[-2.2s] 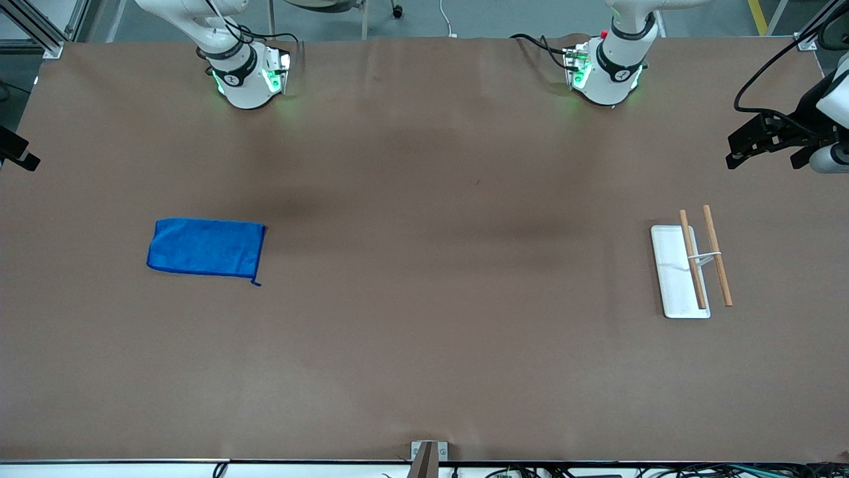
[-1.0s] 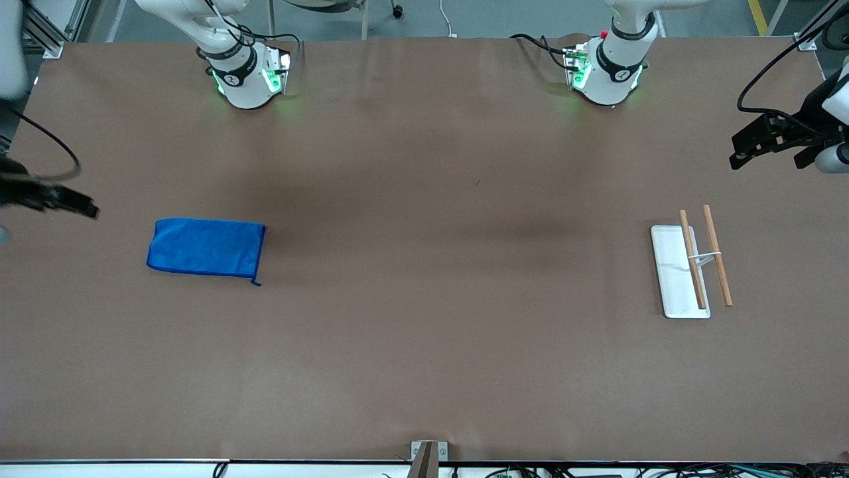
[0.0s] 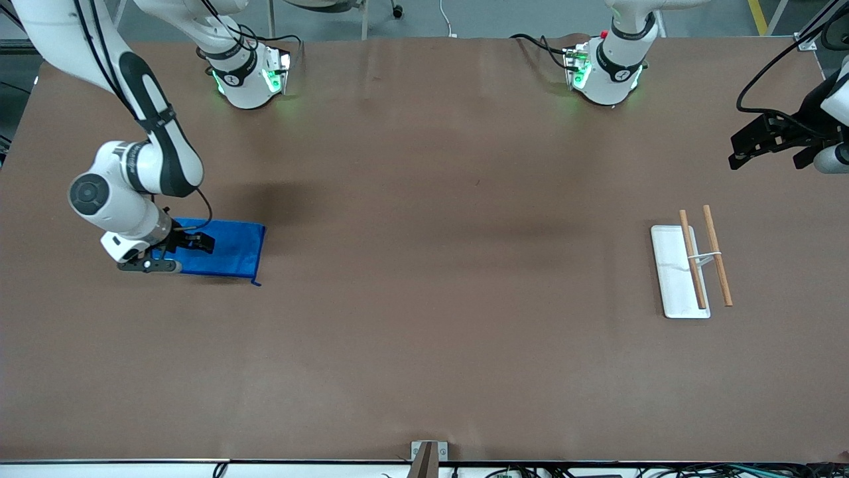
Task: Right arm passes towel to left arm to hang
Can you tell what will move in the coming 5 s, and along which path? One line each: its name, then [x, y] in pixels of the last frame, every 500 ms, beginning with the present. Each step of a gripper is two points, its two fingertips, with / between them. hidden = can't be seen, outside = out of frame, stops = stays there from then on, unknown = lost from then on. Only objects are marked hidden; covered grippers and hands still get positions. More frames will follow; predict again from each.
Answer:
blue towel: [207, 248] [207, 248] [208, 248] [211, 248] [215, 246] [241, 238] [334, 221] [427, 204] [496, 192] [518, 190] [528, 194]
robot's left gripper: [731, 164]/[791, 163] [729, 163]/[789, 163] [729, 164]/[788, 163] [727, 165]/[786, 165] [727, 165]/[786, 165] [725, 166]/[783, 167] [664, 207]/[712, 216] [603, 224]/[624, 238] [593, 204]/[588, 214] [572, 185]/[554, 194] [556, 192]/[533, 197]
robot's right gripper: [173, 248]/[207, 249] [184, 246]/[216, 246] [192, 245]/[215, 246] [202, 246]/[206, 246] [193, 237]/[194, 237] [233, 231]/[234, 231] [344, 237]/[344, 237] [455, 204]/[456, 203] [502, 169]/[502, 169] [521, 173]/[521, 173] [530, 184]/[531, 184]

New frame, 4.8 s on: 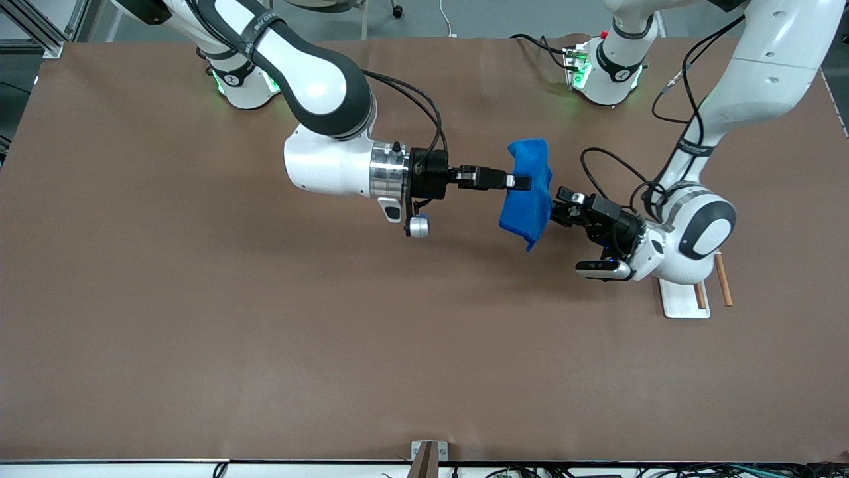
blue towel: [527, 193] [530, 195] [537, 196] [571, 205] [606, 214] [626, 223] [679, 234] [701, 244] [714, 247] [724, 248] [724, 249]
robot's left gripper: [557, 190]/[534, 196] [562, 194]/[541, 199] [559, 197]/[556, 198] [578, 199]/[577, 199] [601, 190]/[600, 190] [647, 204]/[647, 204] [694, 216]/[695, 215] [723, 236]/[724, 235] [750, 235]/[751, 235] [767, 235]/[768, 234] [773, 239]/[774, 239]
robot's right gripper: [530, 182]/[530, 182] [530, 184]/[531, 184] [530, 184]/[531, 184] [529, 186]/[530, 186] [469, 227]/[479, 223] [337, 277]/[356, 272] [243, 283]/[274, 280] [113, 269]/[155, 271] outside/[44, 225] outside/[16, 179] outside/[26, 182]

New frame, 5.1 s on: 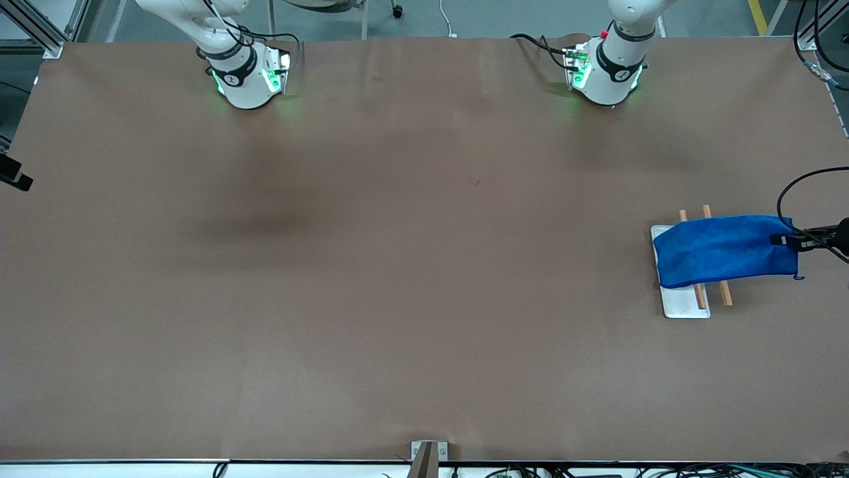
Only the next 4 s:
blue towel: [724, 250] [726, 250] [720, 251] [692, 252] stops
robot's left gripper: [772, 239]/[773, 239] [775, 243]/[776, 242] [772, 248]/[778, 247] [782, 254]/[809, 250] [814, 256]/[848, 251] [793, 233]/[836, 230] [754, 197]/[810, 200] [719, 147]/[781, 150] [708, 132]/[768, 134]
robot's right gripper: outside/[28, 185] outside/[32, 171] stops

